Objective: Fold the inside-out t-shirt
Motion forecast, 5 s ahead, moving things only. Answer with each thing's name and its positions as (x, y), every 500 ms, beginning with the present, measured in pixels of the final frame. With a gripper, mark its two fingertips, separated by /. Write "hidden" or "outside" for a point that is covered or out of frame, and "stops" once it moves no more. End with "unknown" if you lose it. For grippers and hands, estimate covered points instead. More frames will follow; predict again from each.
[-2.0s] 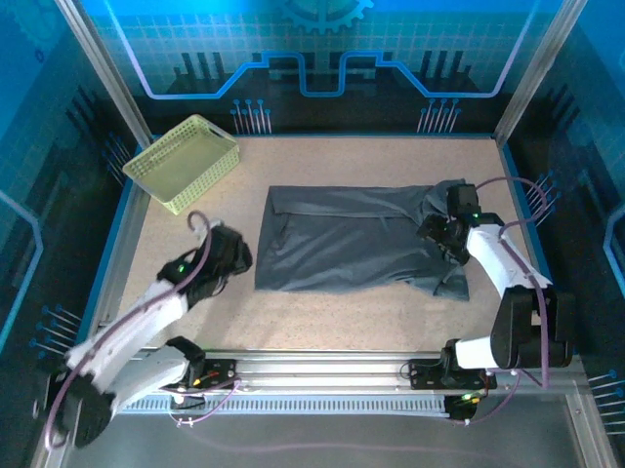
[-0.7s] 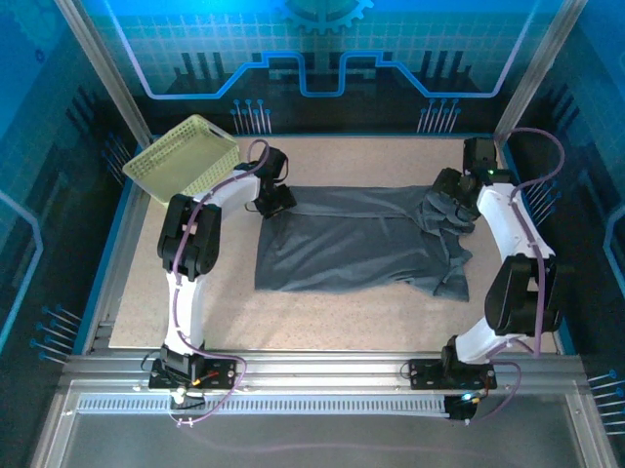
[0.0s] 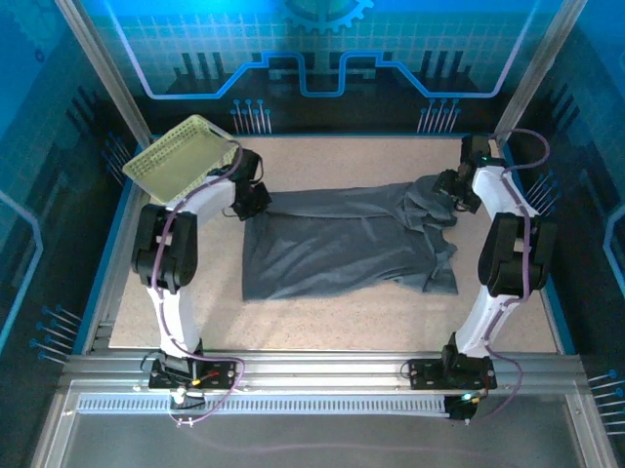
dark grey t-shirt: (349, 239) (343, 241) (343, 241) (343, 241) (343, 241) (342, 234) (350, 224) (362, 208) (370, 177) (382, 131) (401, 150)
robot's left gripper: (261, 209)/(261, 209) (253, 208)/(254, 208) (253, 208)/(253, 208) (253, 208)/(253, 208) (253, 208)/(253, 208) (244, 194)/(244, 194) (210, 173)/(210, 173) (180, 140)/(180, 139) (223, 112)/(223, 111) (204, 63)/(204, 63) (173, 82)/(173, 82)
robot's right gripper: (441, 192)/(464, 205) (413, 195)/(433, 203) (424, 206)/(443, 213) (429, 209)/(446, 216) (441, 211)/(442, 211) (461, 179)/(461, 179) (547, 119)/(548, 120) (584, 82)/(585, 83) (519, 71)/(519, 72) outside outside

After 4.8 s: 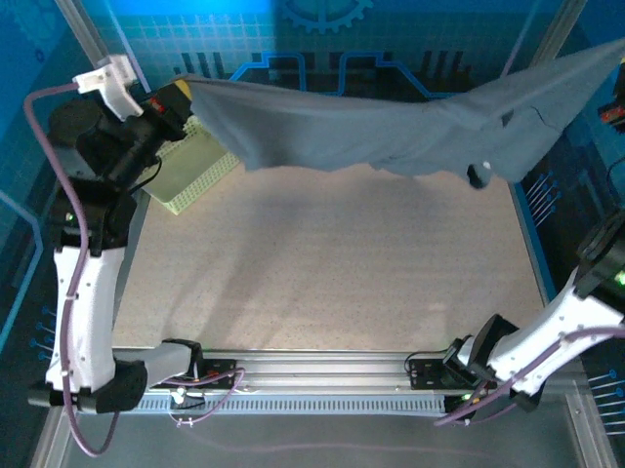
dark grey t-shirt: (405, 124) (395, 190) (377, 127) (370, 94) (372, 130) (361, 205) (353, 221) (352, 227) (352, 224) (352, 214) (351, 208)
robot's left gripper: (182, 83)/(182, 83) (200, 77)/(201, 77) (223, 44)/(224, 44) outside (247, 111)/(247, 111) (256, 219)/(256, 219) (245, 276)/(245, 276) (243, 308)/(243, 308) (244, 264)/(245, 264) (232, 258)/(232, 258) (238, 259)/(238, 259)
robot's right gripper: outside outside (543, 6)/(544, 7) outside (495, 103)/(496, 103) (494, 229)/(494, 230) (499, 276)/(500, 277) (507, 279)/(508, 280) (473, 244)/(474, 244) (464, 198)/(464, 199) (452, 168)/(452, 168)

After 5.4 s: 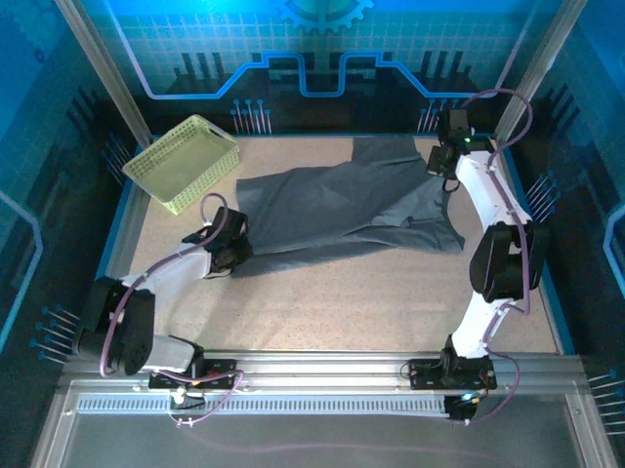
dark grey t-shirt: (349, 206) (355, 209) (348, 225) (347, 222) (346, 218) stops
robot's left gripper: (239, 253)/(239, 252) (246, 269)/(247, 269) (226, 296)/(226, 296) (223, 276)/(223, 276) (227, 264)/(228, 264) (228, 262)/(230, 262) (222, 258)/(235, 253) (228, 261)/(249, 253) (231, 272)/(250, 263) (223, 278)/(242, 265) (219, 278)/(240, 265)
robot's right gripper: (447, 169)/(448, 169) (513, 214)/(514, 214) (501, 266)/(501, 266) (470, 229)/(471, 230) (447, 192)/(447, 192) (437, 184)/(437, 184) (428, 174)/(439, 175) (421, 206)/(444, 209) (421, 234)/(439, 243) (432, 224)/(449, 234) (441, 247)/(458, 256)

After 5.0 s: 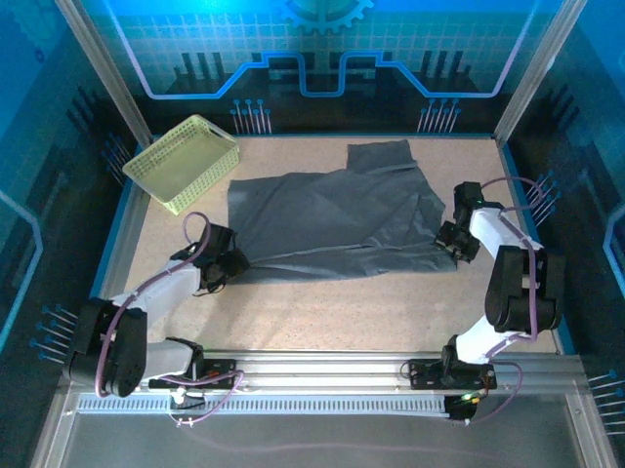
dark grey t-shirt: (342, 220) (342, 220) (340, 218) (339, 219) (342, 226) (348, 234) (352, 239) (351, 241) stops
robot's left gripper: (219, 278)/(240, 265) (216, 275)/(235, 260) (210, 275)/(230, 259) (207, 277)/(228, 261) (230, 257)/(252, 242) (236, 280)/(259, 265) (232, 240)/(257, 224) (247, 228)/(268, 213) (237, 238)/(259, 222) (248, 206)/(269, 192) (236, 203)/(256, 188)
robot's right gripper: (441, 246)/(458, 255) (442, 255)/(452, 260) (448, 236)/(449, 236) (449, 242)/(462, 246) (396, 237)/(409, 242) (421, 262)/(433, 271) (417, 227)/(432, 235) (403, 226)/(417, 233) (413, 224)/(427, 232) (397, 184)/(410, 190) (406, 190)/(418, 198)

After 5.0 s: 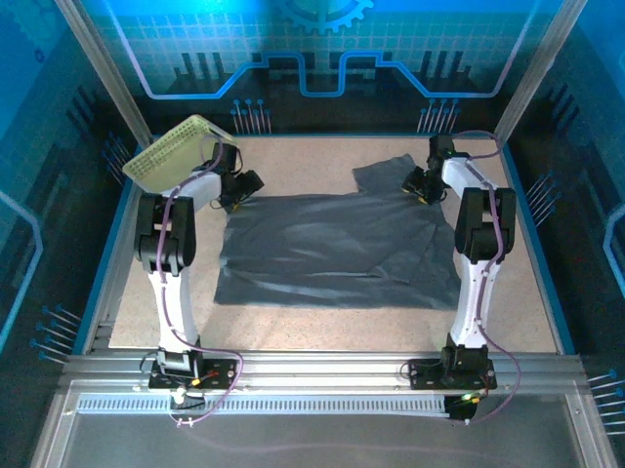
robot's left gripper: (236, 203)/(256, 188) (226, 191)/(248, 177) (231, 197)/(247, 188) (235, 196)/(242, 192) (238, 195)/(242, 193) (239, 195)/(241, 195) (239, 196)/(240, 195) (241, 196)/(241, 196) (236, 180)/(236, 180) (233, 185)/(233, 185) (229, 198)/(230, 198)
robot's right gripper: (406, 190)/(418, 198) (407, 157)/(422, 163) (404, 163)/(420, 168) (400, 156)/(418, 162) (401, 154)/(413, 160) (406, 158)/(414, 162) (412, 165)/(413, 166) (423, 142)/(424, 142) (424, 137)/(424, 137) (430, 144)/(431, 144) (447, 179)/(447, 180)

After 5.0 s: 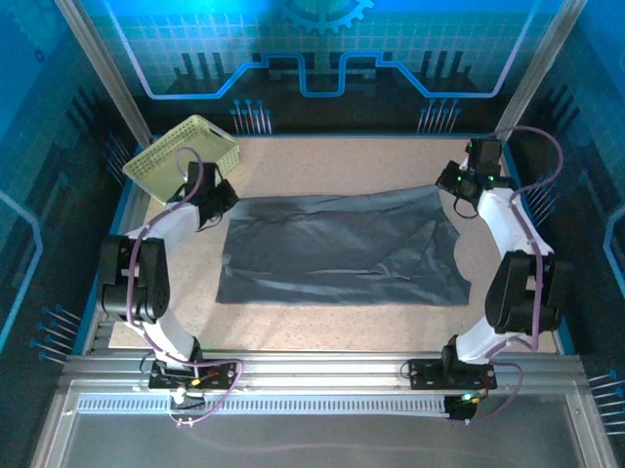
dark grey t-shirt: (343, 249) (343, 261) (344, 264) (344, 266) (344, 266) (343, 265) (341, 263) (340, 262) (334, 262) stops
robot's left gripper: (229, 197)/(230, 197) (223, 221)/(223, 221) (221, 245)/(222, 244) (220, 253)/(220, 252) (203, 247)/(216, 236) (244, 244)/(258, 235) (232, 243)/(244, 230) (239, 244)/(255, 230) (225, 266)/(241, 250) stops
robot's right gripper: (446, 179)/(447, 179) (464, 224)/(464, 225) (468, 259)/(469, 259) (468, 274)/(468, 275) (468, 249)/(484, 267) (409, 214)/(425, 225) (430, 205)/(444, 219) (405, 220)/(423, 230) (427, 249)/(448, 265) (426, 249)/(457, 264) (417, 250)/(445, 261)

